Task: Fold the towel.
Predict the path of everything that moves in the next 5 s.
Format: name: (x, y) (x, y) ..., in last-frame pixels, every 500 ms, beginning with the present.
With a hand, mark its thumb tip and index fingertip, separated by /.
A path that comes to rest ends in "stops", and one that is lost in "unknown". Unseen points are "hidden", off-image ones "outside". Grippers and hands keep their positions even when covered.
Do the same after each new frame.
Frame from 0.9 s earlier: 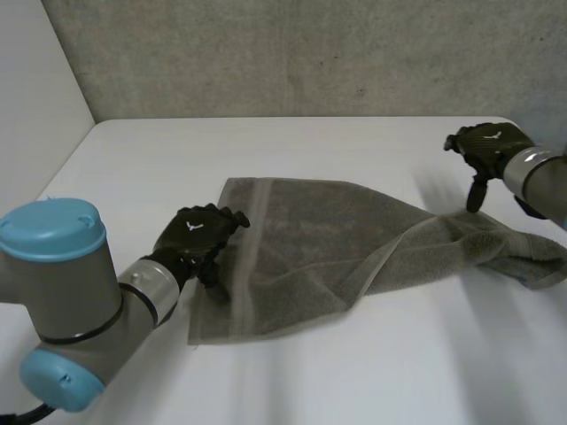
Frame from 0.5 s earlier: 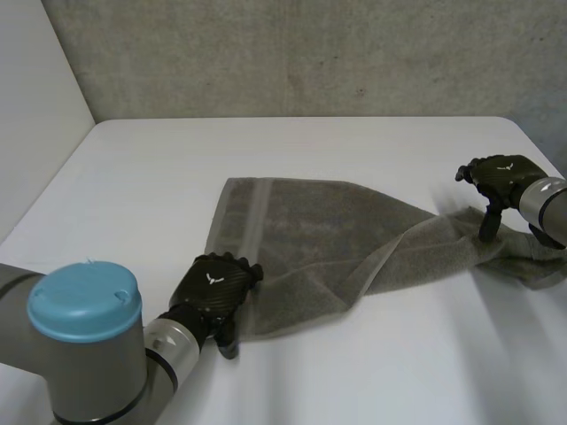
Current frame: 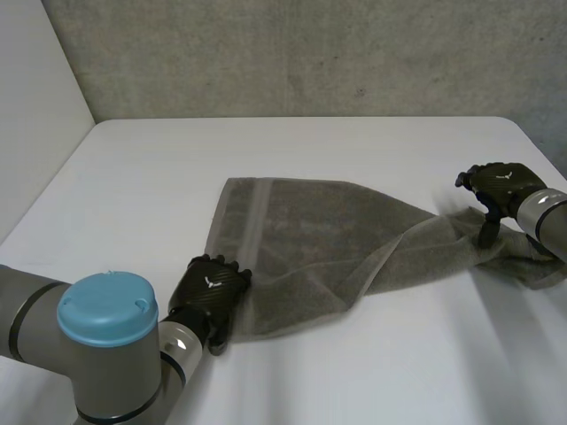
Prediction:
grey towel: (346, 253) (351, 248) (348, 248) (352, 255) (362, 263) (372, 271) (373, 276) (369, 278) (365, 280) (321, 129) (312, 160)
left robot hand: (215, 351)/(247, 283) (221, 324)/(247, 272) (184, 278)/(203, 233) (155, 255)/(170, 211) (150, 256)/(167, 212) (145, 258)/(163, 214) (145, 260)/(163, 216) (149, 261)/(167, 218) (152, 263)/(170, 220) (128, 50)/(128, 13) (169, 168)/(175, 142)
right robot hand: (484, 245)/(457, 185) (483, 246)/(457, 186) (499, 231)/(467, 172) (511, 227)/(473, 174) (513, 236)/(470, 192) (515, 245)/(466, 210) (508, 249)/(461, 219) (495, 248)/(454, 222) (483, 248)/(447, 224) (486, 31)/(477, 9) (444, 160)/(415, 126)

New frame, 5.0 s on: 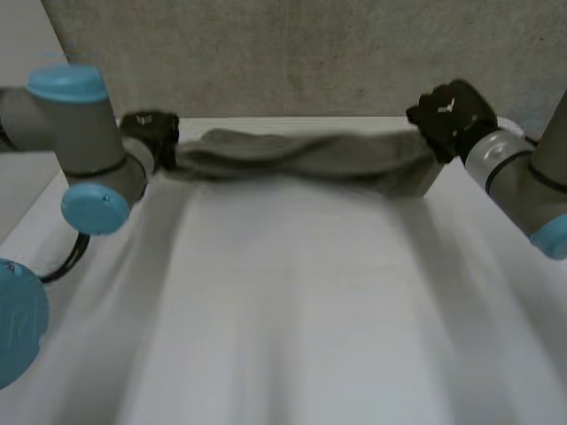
grey towel: (312, 160) (306, 201) (305, 217) (304, 233) (303, 243) (303, 243) (313, 243) (348, 245) (322, 250) (317, 251) (324, 251)
left robot hand: (169, 168)/(175, 142) (132, 191)/(144, 158) (144, 204)/(158, 163) (156, 216)/(172, 169) (164, 214)/(178, 154) (170, 223)/(184, 147) (171, 266)/(189, 181) (173, 253)/(189, 164) (179, 213)/(192, 117) (206, 224)/(223, 130) (223, 240)/(245, 149)
right robot hand: (444, 160)/(415, 126) (494, 178)/(466, 142) (480, 196)/(454, 155) (466, 215)/(441, 169) (462, 220)/(437, 165) (470, 244)/(438, 180) (480, 291)/(453, 243) (509, 260)/(483, 227) (309, 239)/(282, 210) (339, 268)/(306, 220) (405, 284)/(369, 228)

